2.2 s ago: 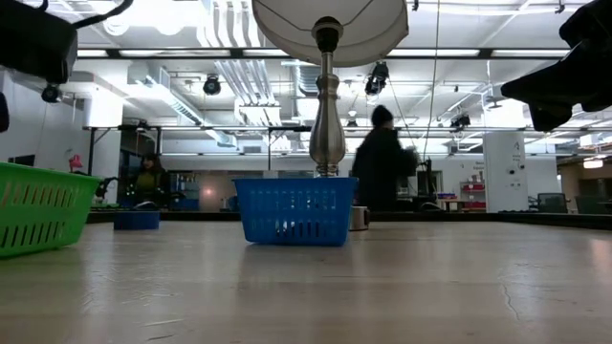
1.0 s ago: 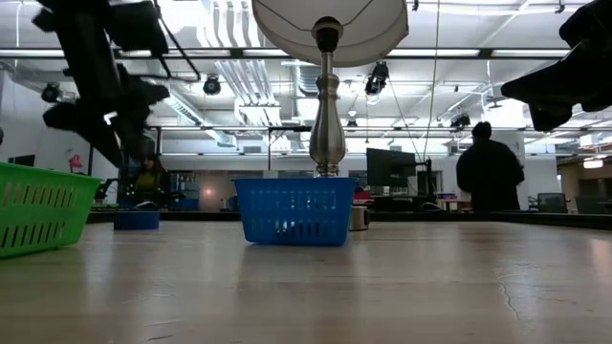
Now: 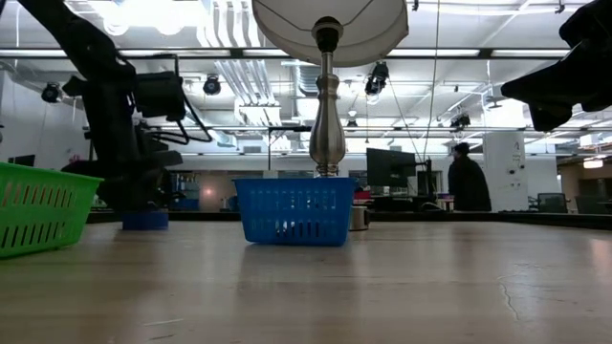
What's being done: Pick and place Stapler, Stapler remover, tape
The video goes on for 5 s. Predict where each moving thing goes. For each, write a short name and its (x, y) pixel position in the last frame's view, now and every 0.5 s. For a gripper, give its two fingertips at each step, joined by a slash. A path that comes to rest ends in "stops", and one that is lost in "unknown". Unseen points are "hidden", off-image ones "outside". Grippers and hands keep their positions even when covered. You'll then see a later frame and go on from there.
blue tape roll: (145, 220) (160, 177) (105, 106) (49, 65) (5, 67) hidden hidden hidden hidden hidden hidden
green plastic basket: (42, 209) (42, 209) (42, 209) (42, 209) (43, 209) (46, 209) (51, 209) stops
robot's left gripper: (145, 216)/(157, 214) (164, 183)/(167, 181) (135, 90)/(137, 83) (64, 83)/(63, 75) outside outside outside (119, 74)/(118, 58) (164, 17)/(164, 17) (135, 2)/outside (120, 30)/(116, 27)

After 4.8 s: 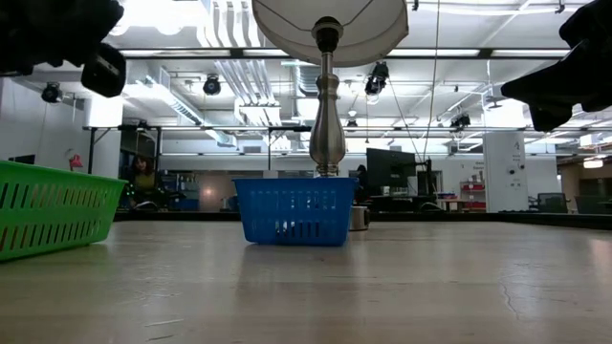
robot's left gripper: (118, 15)/(115, 11) (133, 52)/(130, 48) (133, 55)/(130, 52) (133, 55)/(131, 53) (133, 55)/(131, 53) (133, 56)/(131, 54) (133, 56)/(131, 54) (133, 57)/(131, 55) (133, 57)/(131, 55) (133, 70)/(132, 68) (134, 71)/(132, 69)
robot's right gripper: (503, 91)/(503, 91) (503, 91)/(503, 91) (503, 91)/(503, 91) (503, 91)/(503, 91) outside outside (562, 32)/(562, 32) (501, 75)/(501, 75) (524, 81)/(524, 81) (517, 64)/(517, 64) (517, 73)/(517, 73)

